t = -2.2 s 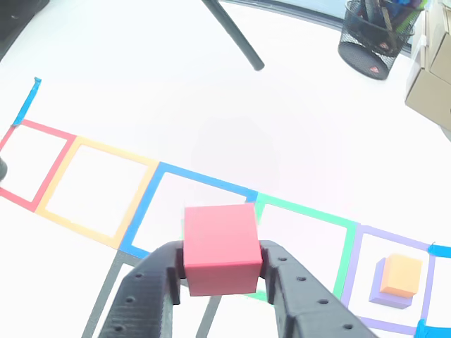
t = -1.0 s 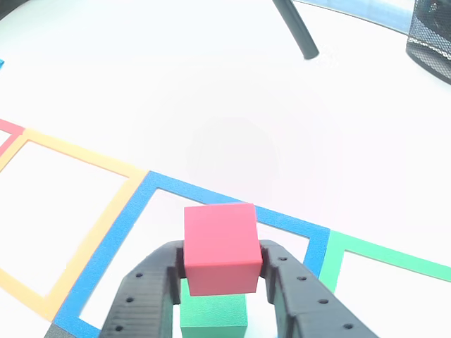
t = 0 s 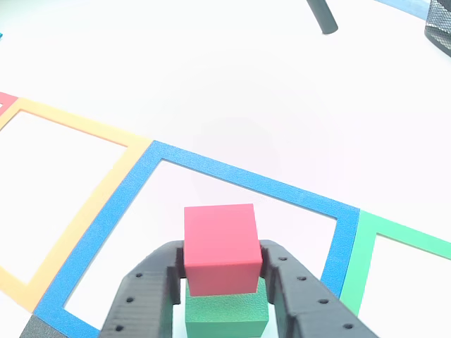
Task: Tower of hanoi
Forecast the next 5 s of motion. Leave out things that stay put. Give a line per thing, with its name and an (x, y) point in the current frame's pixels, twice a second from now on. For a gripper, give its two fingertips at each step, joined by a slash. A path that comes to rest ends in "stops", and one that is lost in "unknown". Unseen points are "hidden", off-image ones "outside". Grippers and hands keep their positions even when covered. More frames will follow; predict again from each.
small red cube: (222, 249) (222, 249) (219, 256) (205, 289) (186, 320) (141, 259) (95, 214) hidden hidden hidden hidden
orange block: hidden hidden hidden hidden hidden (369, 209) (336, 198) (286, 194) (248, 204) (209, 239) (171, 296)
green block: (225, 294) (221, 278) (217, 279) (203, 307) (186, 331) (144, 266) (102, 220) hidden hidden hidden hidden
black robot gripper: (179, 243)/(262, 242) (179, 243)/(262, 242) (166, 243)/(261, 242) (149, 242)/(261, 242) (182, 243)/(261, 242) (215, 244)/(261, 242) (215, 244)/(261, 242) (176, 246)/(261, 242) (104, 250)/(261, 242) (42, 256)/(261, 242) (10, 265)/(261, 242)

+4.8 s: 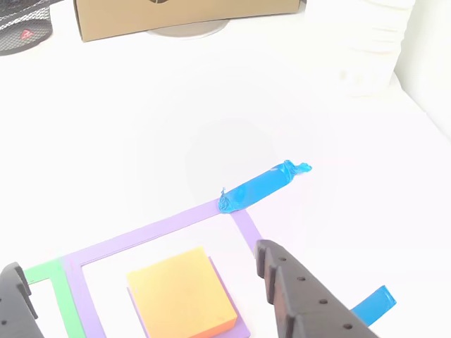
small red cube: hidden hidden hidden hidden hidden hidden hidden hidden hidden (39, 201) (6, 204)
orange block: (182, 296) (149, 296) (156, 271) (164, 259) (172, 266) (193, 265) (197, 265) stops
green block: hidden hidden hidden hidden hidden hidden hidden hidden hidden (49, 204) (18, 209)
black robot gripper: (15, 263)/(261, 242) (1, 268)/(261, 242) (4, 267)/(261, 242) (18, 262)/(261, 242) (51, 253)/(261, 242) (110, 245)/(262, 242) (123, 244)/(262, 242) stops

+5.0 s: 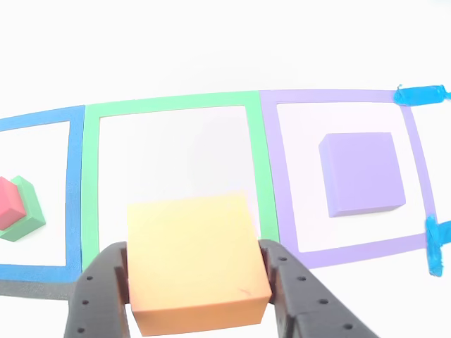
small red cube: (6, 204) (0, 204) hidden hidden hidden hidden (42, 236) (132, 158) (139, 195) (145, 231) (150, 259)
orange block: (197, 265) (197, 265) (197, 265) (197, 265) (189, 274) (184, 305) (215, 246) (261, 180) (295, 228) (329, 276) (360, 315)
green block: (18, 209) (10, 218) (0, 250) hidden hidden hidden (54, 243) (137, 166) (143, 206) (150, 247) (154, 279)
black robot gripper: (123, 244)/(262, 242) (123, 244)/(262, 242) (123, 244)/(262, 242) (123, 244)/(262, 242) (87, 248)/(261, 242) (99, 248)/(261, 242) (208, 244)/(261, 242) (206, 245)/(261, 242) (159, 246)/(261, 242) (113, 247)/(261, 242) (76, 249)/(261, 242)

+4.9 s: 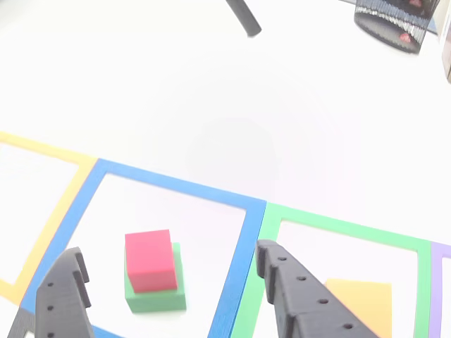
small red cube: (151, 261) (144, 255) (156, 246) (181, 263) (205, 271) (220, 272) stops
orange block: (356, 314) (375, 318) (405, 318) (434, 331) (448, 337) (450, 337) (418, 335) (365, 331) hidden (172, 223) (127, 254)
green block: (155, 279) (149, 278) (160, 272) (182, 286) (203, 294) (216, 295) (202, 295) (174, 296) (127, 264) (79, 242) hidden
black robot gripper: (76, 249)/(261, 242) (76, 249)/(261, 242) (77, 248)/(261, 242) (80, 248)/(261, 242) (118, 244)/(261, 242) (164, 243)/(262, 242) (180, 243)/(262, 242) stops

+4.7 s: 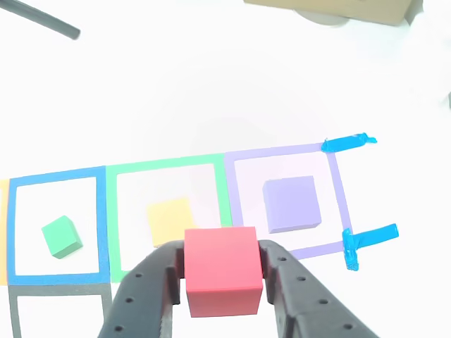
small red cube: (223, 272) (223, 272) (223, 272) (223, 273) (222, 273) (241, 240) (266, 199) (332, 183) (380, 207) (415, 210) hidden
orange block: (172, 223) (97, 275) (22, 327) hidden hidden hidden (96, 256) (202, 197) (263, 196) (307, 194) (341, 250)
green block: (62, 237) hidden hidden hidden hidden hidden (0, 292) (90, 200) (152, 178) (184, 159) (176, 205)
black robot gripper: (180, 243)/(262, 242) (180, 243)/(262, 242) (180, 243)/(262, 242) (179, 243)/(261, 242) (157, 243)/(261, 242) (165, 244)/(261, 242) (215, 244)/(261, 242) (215, 244)/(261, 242) (215, 244)/(261, 242) (192, 244)/(261, 242) (91, 246)/(261, 242)

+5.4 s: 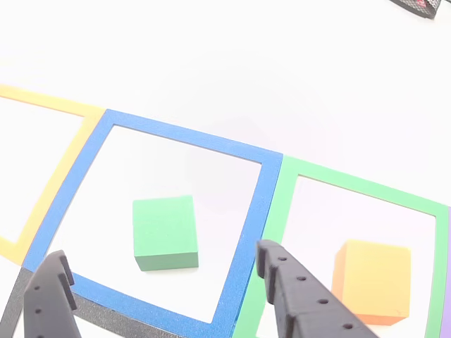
small red cube: hidden hidden hidden hidden hidden hidden hidden hidden (357, 210) (368, 224) (387, 238)
orange block: (371, 282) (384, 276) (410, 288) (443, 312) (450, 329) (450, 332) (409, 336) (311, 275) (219, 218) (192, 251) (174, 280)
green block: (165, 233) (147, 226) (152, 234) (174, 254) (202, 265) (209, 265) stops
black robot gripper: (60, 251)/(261, 242) (59, 251)/(261, 242) (58, 251)/(261, 242) (58, 251)/(261, 242) (84, 247)/(262, 242) (138, 243)/(263, 242) (150, 242)/(263, 242) stops

